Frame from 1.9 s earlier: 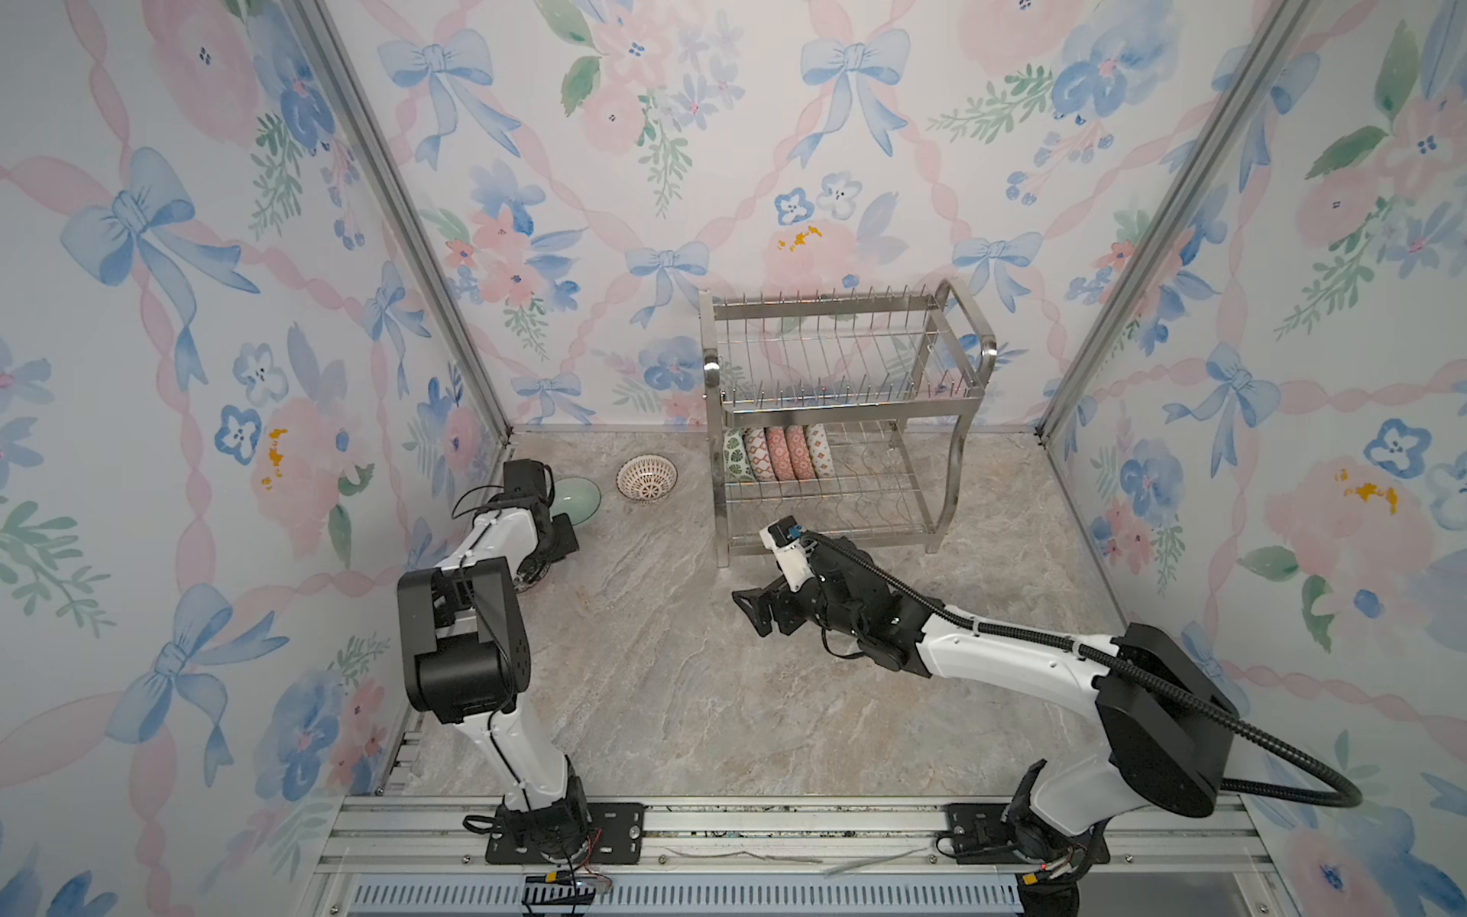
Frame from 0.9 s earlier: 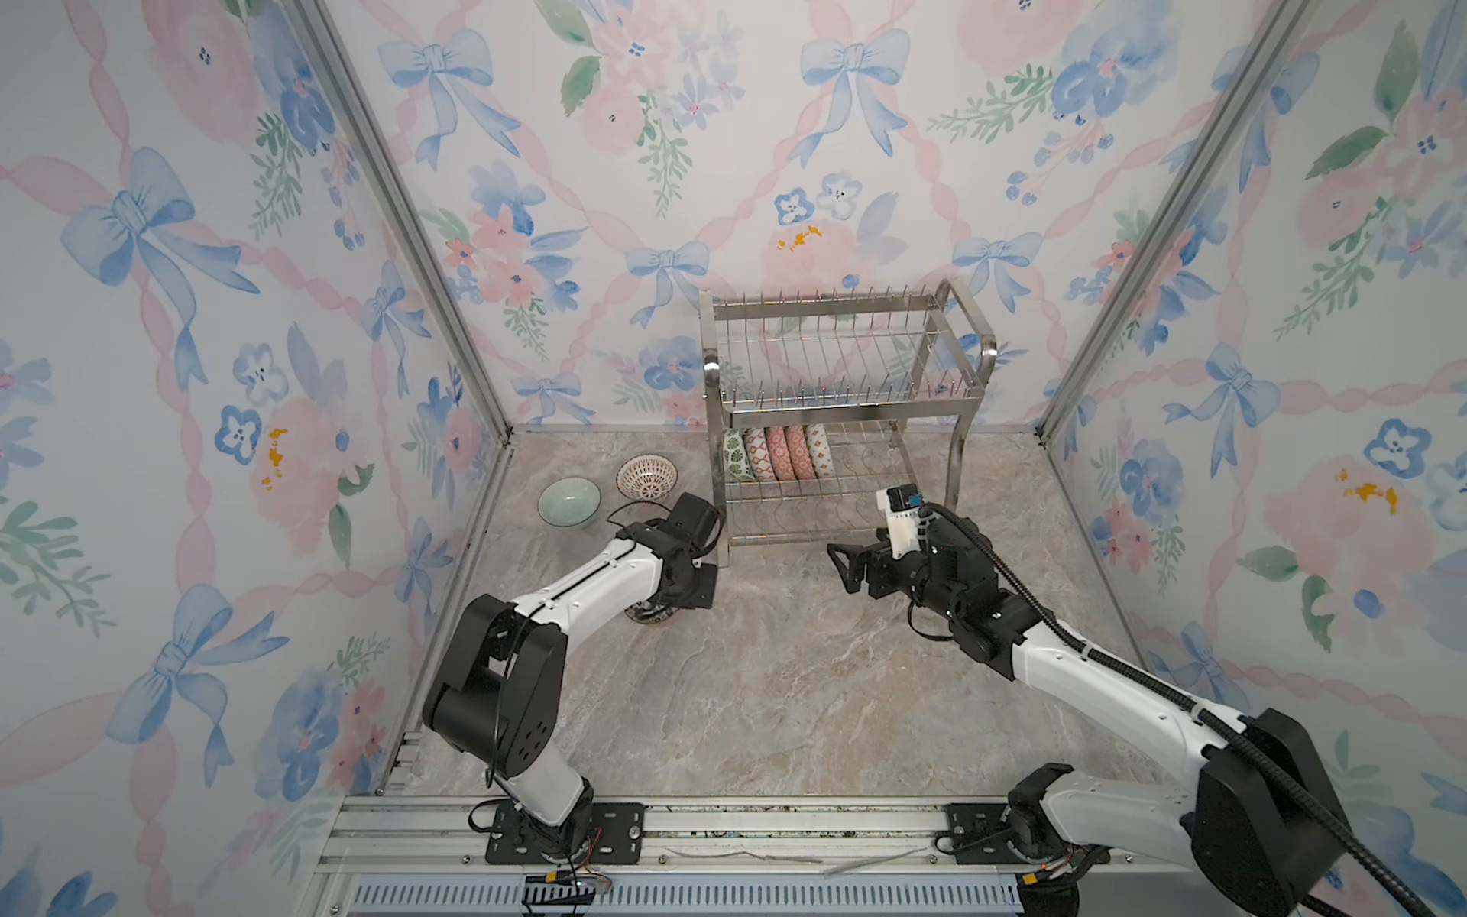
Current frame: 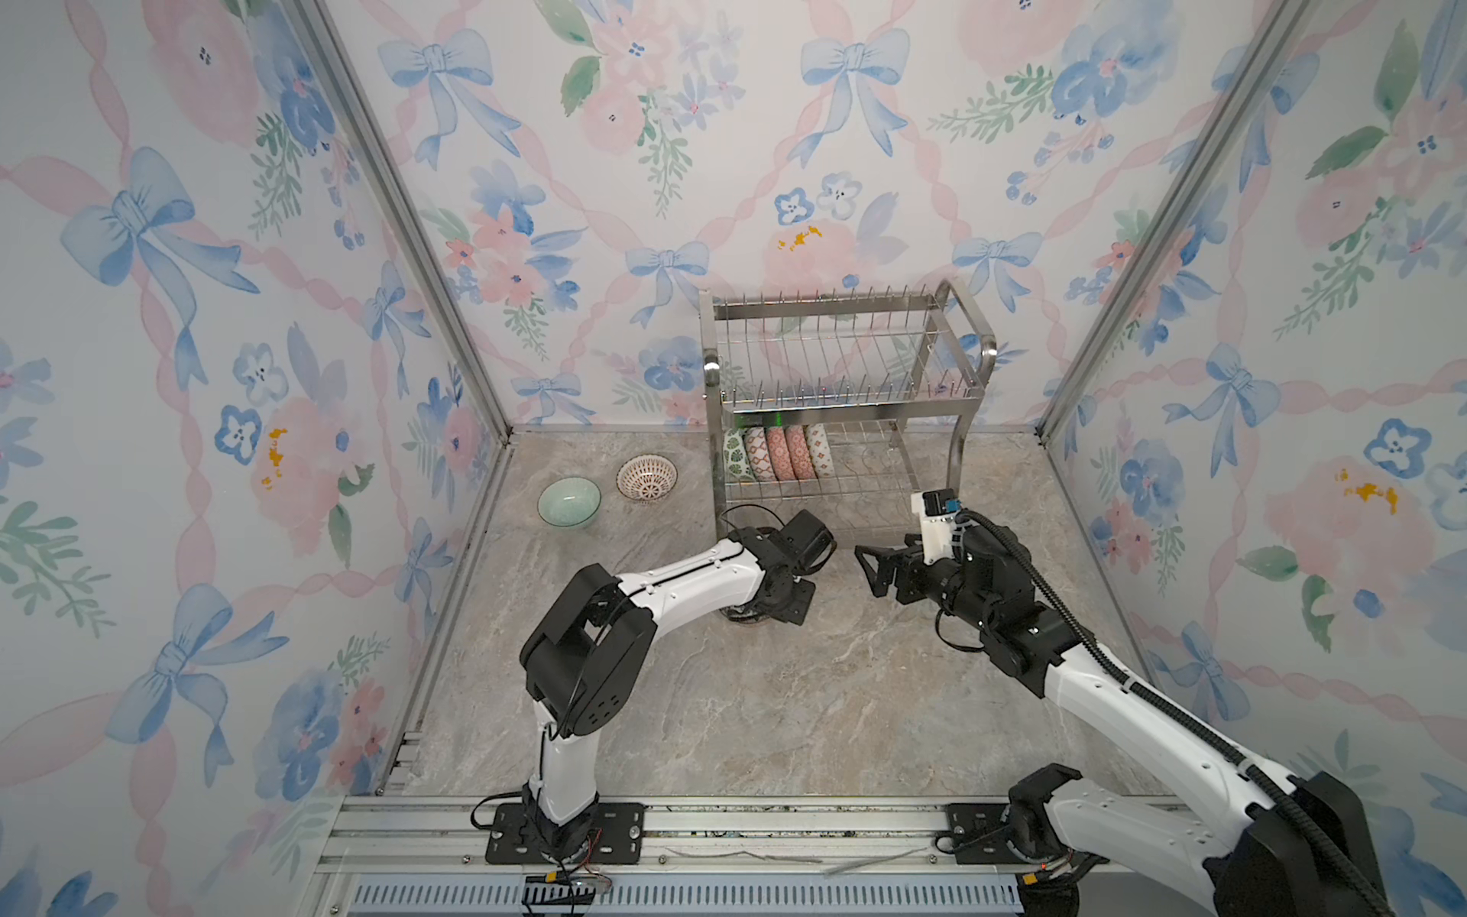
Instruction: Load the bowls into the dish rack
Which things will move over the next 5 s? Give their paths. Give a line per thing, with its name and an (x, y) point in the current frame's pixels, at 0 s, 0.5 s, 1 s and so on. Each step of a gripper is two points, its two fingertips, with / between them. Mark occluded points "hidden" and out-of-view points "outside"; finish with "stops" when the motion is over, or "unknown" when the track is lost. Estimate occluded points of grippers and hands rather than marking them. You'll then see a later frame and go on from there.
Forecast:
pink bowl with dark floral interior: (747, 596) (754, 598) (754, 598) (754, 598) (754, 598) hidden hidden hidden (857, 511) (873, 496) (863, 476)
robot's left gripper: (781, 607)/(788, 609) (778, 610)/(799, 617) (745, 551)/(785, 559) (638, 572)/(688, 556) (640, 602)/(675, 576) (640, 605)/(670, 579) (641, 606)/(671, 579) (657, 606)/(690, 584) (736, 556)/(781, 557) (780, 511)/(829, 521) (783, 521)/(832, 530)
robot's right gripper: (857, 549)/(905, 538) (861, 552)/(908, 541) (860, 556)/(908, 544) (768, 594)/(815, 569) (707, 618)/(749, 591) (707, 615)/(737, 597) (719, 614)/(730, 607) (736, 610)/(741, 607) (826, 517)/(830, 516) (855, 487)/(859, 488) (851, 460)/(854, 461)

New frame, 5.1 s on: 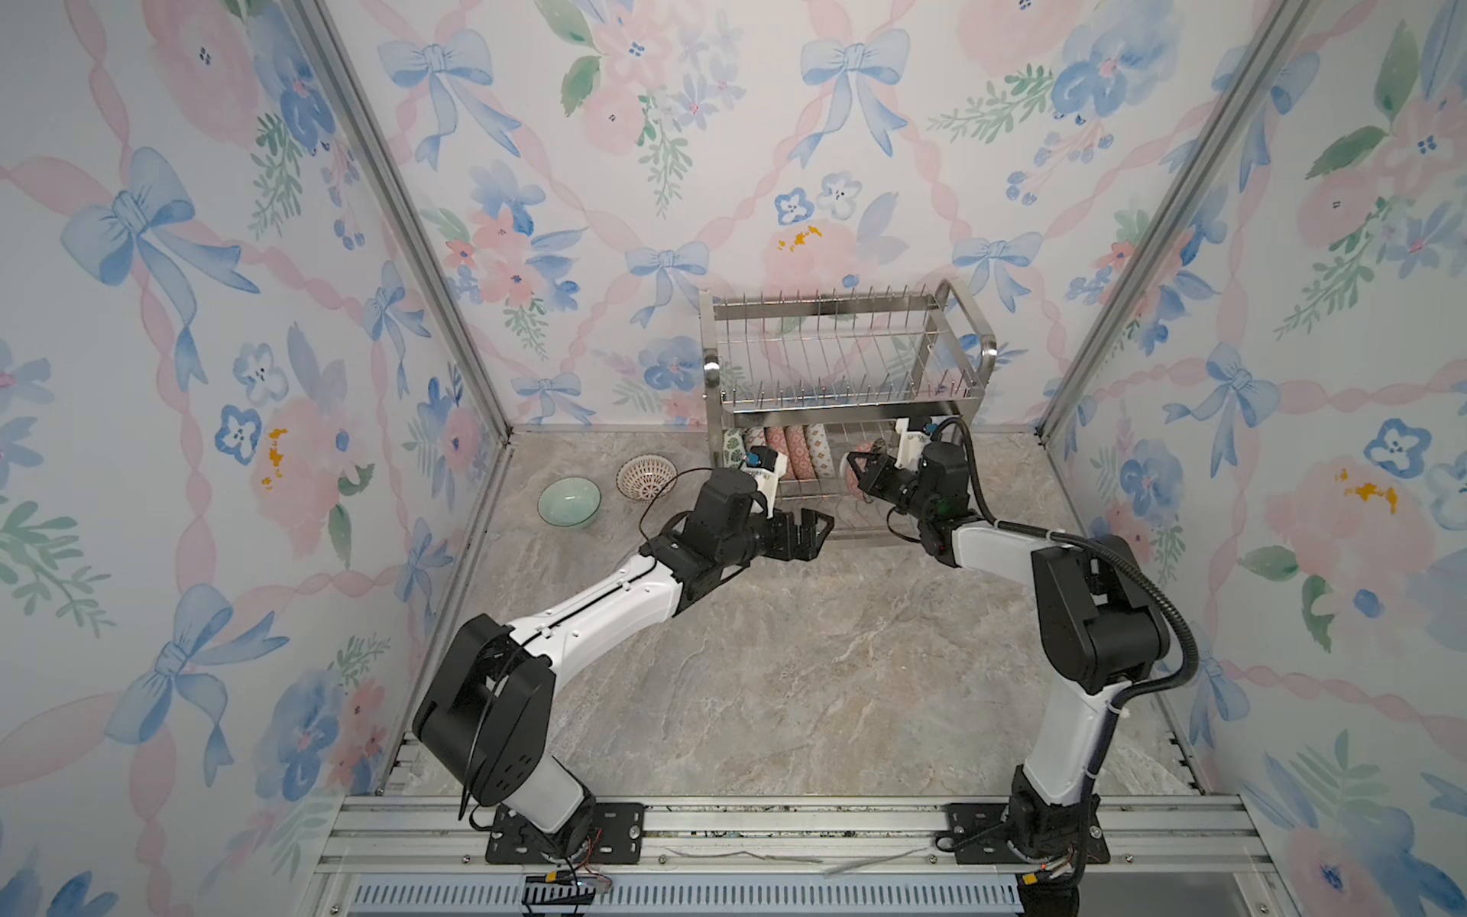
pink bowl with dark floral interior: (860, 472) (850, 458) stops
robot's right gripper: (851, 454)/(854, 456) (849, 439)/(852, 441) (844, 426)/(846, 428) (841, 422)/(842, 424) (838, 417)/(839, 419) (835, 420)/(835, 422) (833, 428)/(834, 429) (830, 431)/(833, 434) (829, 435)/(835, 439) (838, 430)/(845, 435) (841, 442)/(848, 447)

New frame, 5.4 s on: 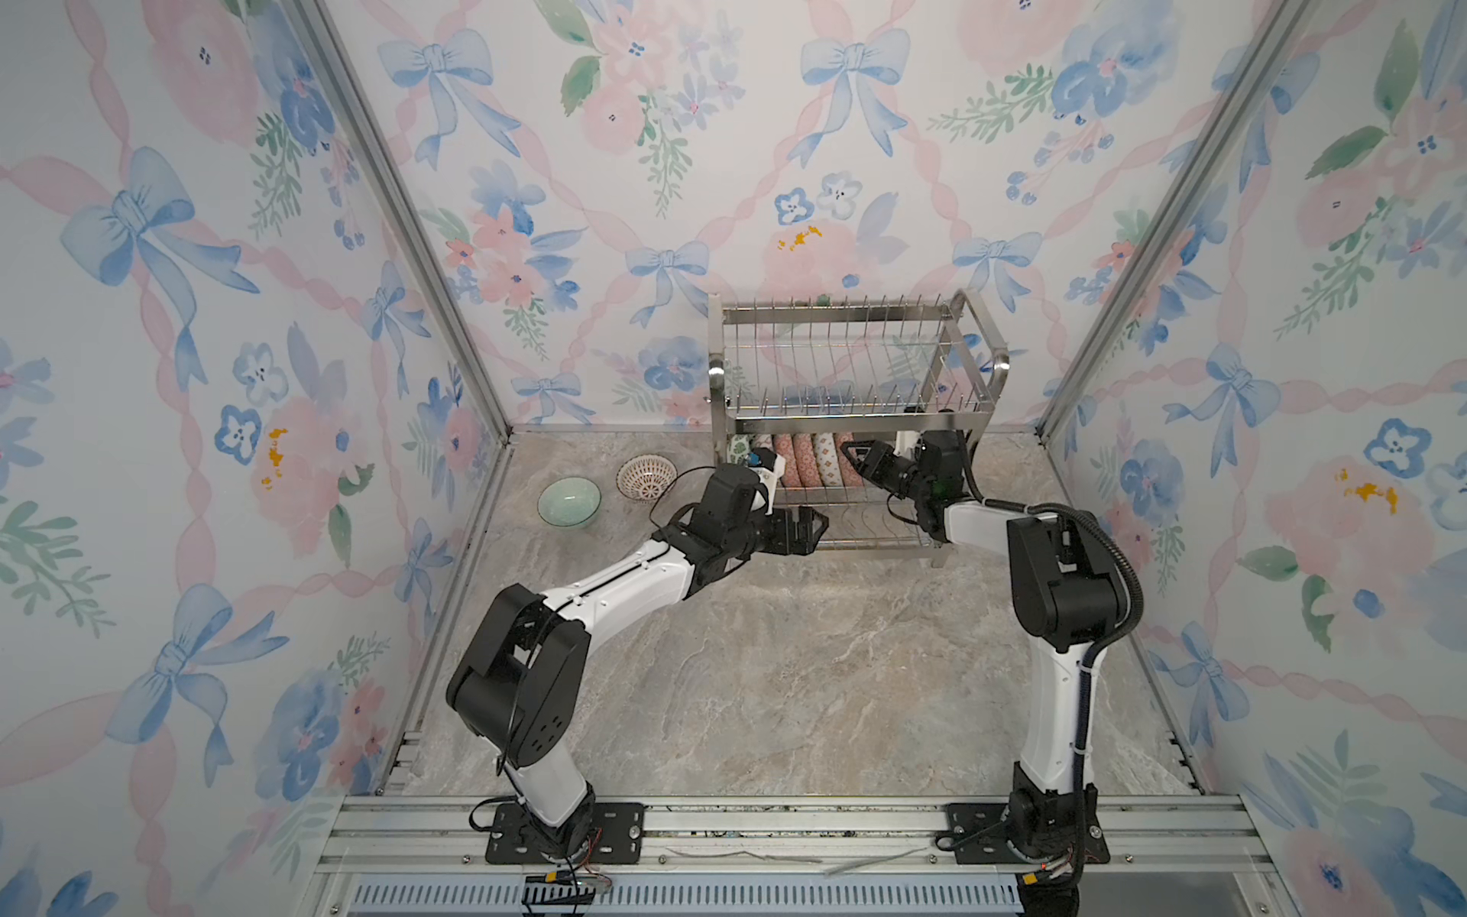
robot's left gripper: (780, 519)/(827, 523) (780, 519)/(827, 523) (780, 519)/(827, 524) (780, 519)/(827, 523) (780, 515)/(827, 520) (776, 506)/(826, 512) (739, 547)/(792, 550) (680, 553)/(736, 547) (608, 548)/(660, 525) (626, 516)/(662, 488) (631, 507)/(653, 487)
robot's right gripper: (844, 444)/(853, 451) (840, 436)/(851, 443) (843, 425)/(858, 434) (840, 417)/(858, 429) (821, 414)/(846, 429) (812, 424)/(839, 440) (819, 450)/(846, 465) (825, 464)/(853, 477) (797, 521)/(837, 518) (803, 553)/(850, 539) (769, 571)/(813, 541)

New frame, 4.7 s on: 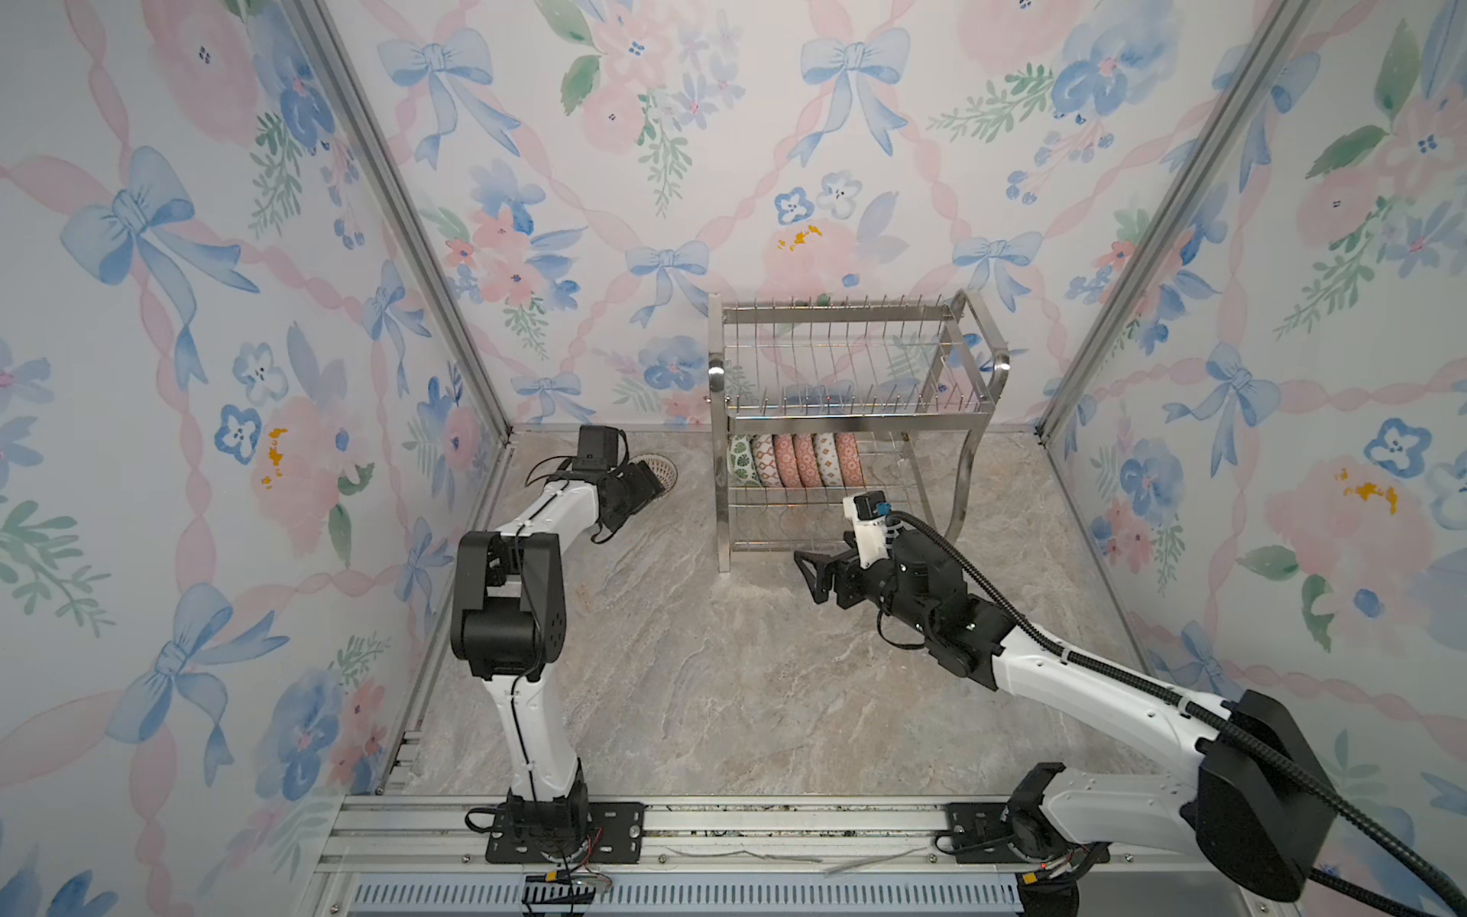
white bowl with brown lattice pattern: (646, 477) (649, 478) (652, 483) (658, 508) (679, 554) (740, 608) (801, 620) (814, 605) (814, 605) hidden (814, 605)
robot's left gripper: (630, 512)/(660, 486) (631, 509)/(649, 492) (635, 501)/(639, 498) (628, 518)/(630, 517) (653, 576)/(655, 575) (716, 617)/(718, 617) (773, 614)/(775, 614) (776, 604)/(796, 607) (705, 544)/(760, 539) (665, 579)/(709, 562) (646, 591)/(686, 569)
robot's right gripper: (795, 556)/(842, 537) (748, 574)/(792, 539) (764, 544)/(812, 517) (777, 536)/(827, 510) (787, 545)/(837, 518) (812, 563)/(865, 539) (871, 566)/(928, 555) (869, 579)/(926, 567) (821, 622)/(874, 597) (758, 621)/(797, 596) (765, 619)/(788, 601)

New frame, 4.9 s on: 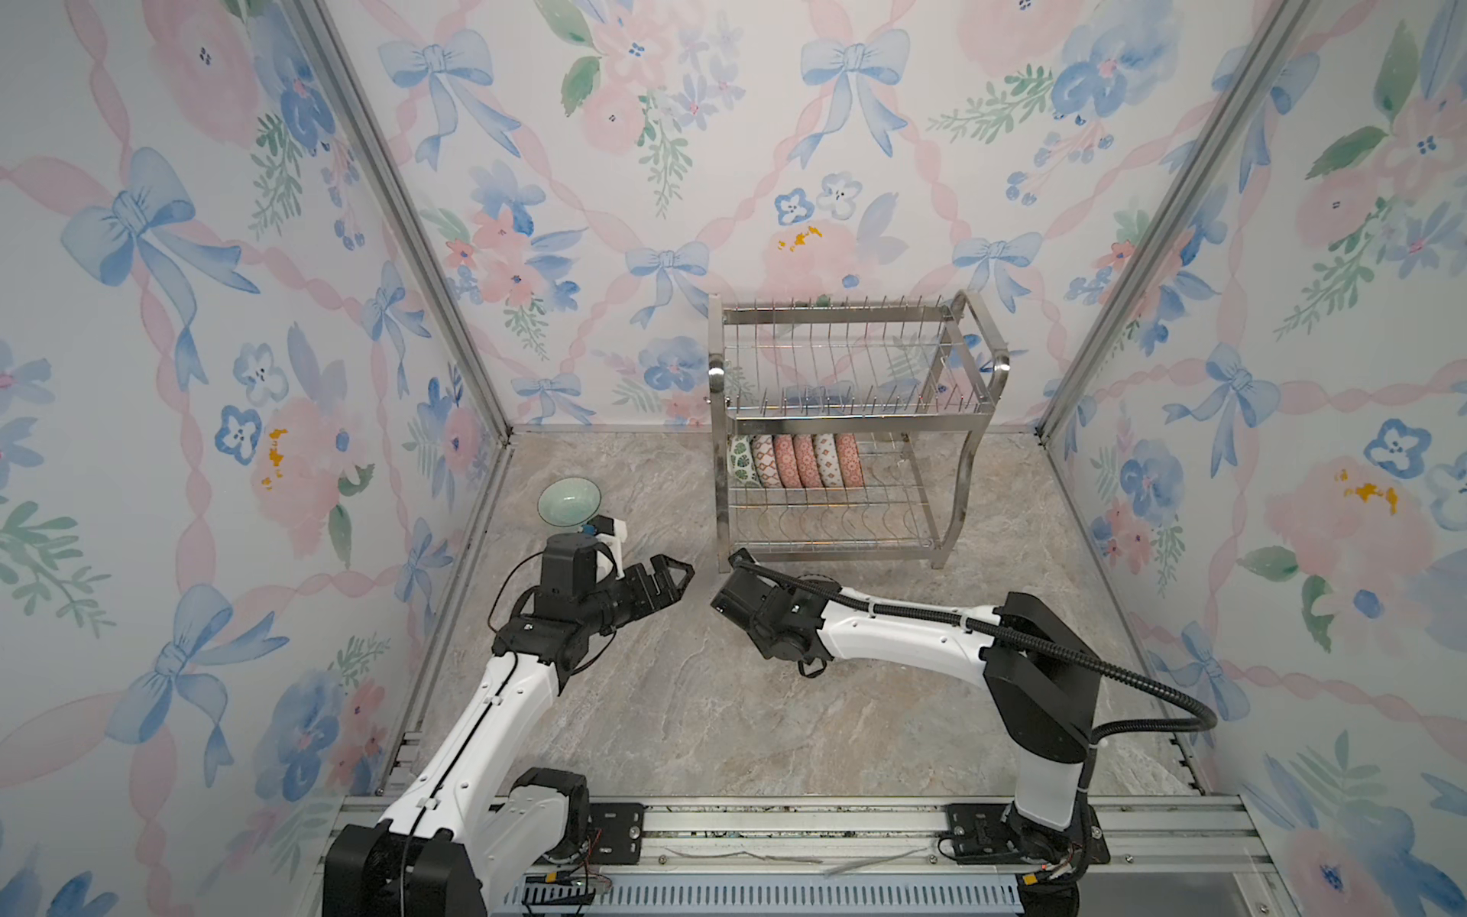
pink bowl with dark floral interior: (848, 458) (848, 458) (848, 458) (848, 458) (848, 458) (848, 458) (848, 458) (844, 458) (831, 462) (816, 477) (816, 477)
white bowl with brown lattice pattern: (814, 605) (814, 605) (821, 594) hidden (1020, 546) (1024, 520) (1001, 488) (972, 472) (939, 466) (899, 479) (881, 477)
two-tier metal dish rack: (855, 429) (855, 429) (855, 429) (855, 429) (855, 429) (855, 429) (855, 429) (847, 429) (829, 431) (800, 442) (800, 442)
robot's left gripper: (651, 591)/(692, 570) (639, 596)/(676, 571) (639, 595)/(676, 570) (652, 598)/(690, 576) (686, 580)/(728, 565) (746, 568)/(790, 559) stops
robot's right gripper: (765, 618)/(791, 600) (779, 622)/(795, 609) (791, 616)/(795, 614) (852, 528)/(856, 528) (978, 518)/(982, 520) (1014, 494)/(1018, 497) (987, 458)/(989, 460) (960, 446)/(963, 448) (933, 450)/(936, 452) (897, 464)/(899, 465) (883, 454)/(884, 455)

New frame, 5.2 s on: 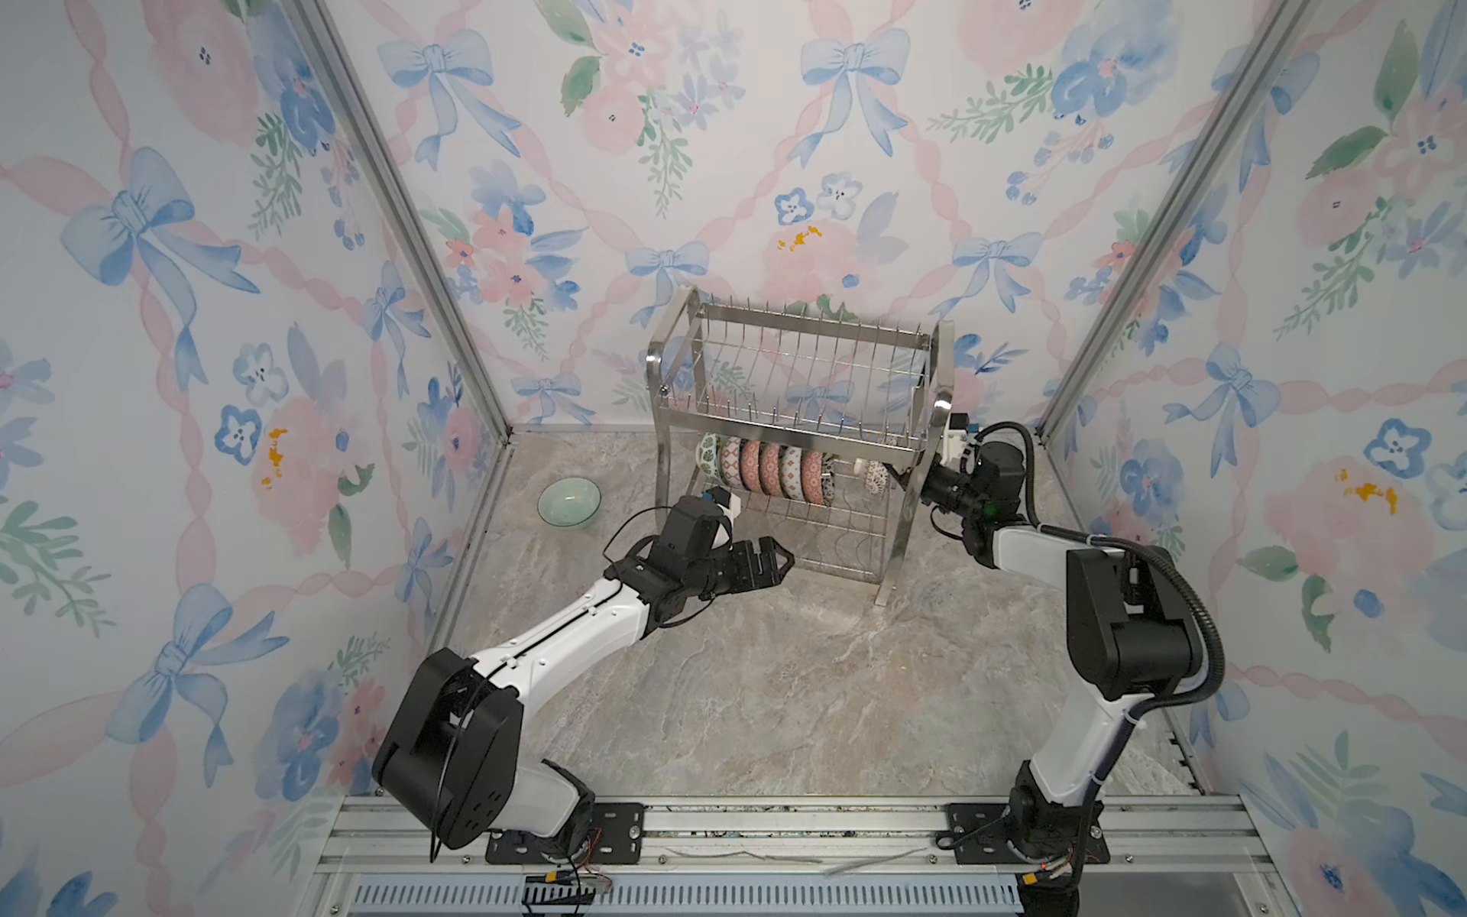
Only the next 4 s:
white bowl with brown lattice pattern: (873, 477) (862, 477) (847, 475) (838, 475) stops
robot's right gripper: (878, 453)/(879, 454) (870, 456)/(871, 457) (857, 454)/(857, 456) (845, 456)/(845, 457) (844, 464)/(845, 466) (843, 467)/(844, 468) (842, 467)/(843, 468) (846, 464)/(849, 467) (850, 458)/(854, 464)

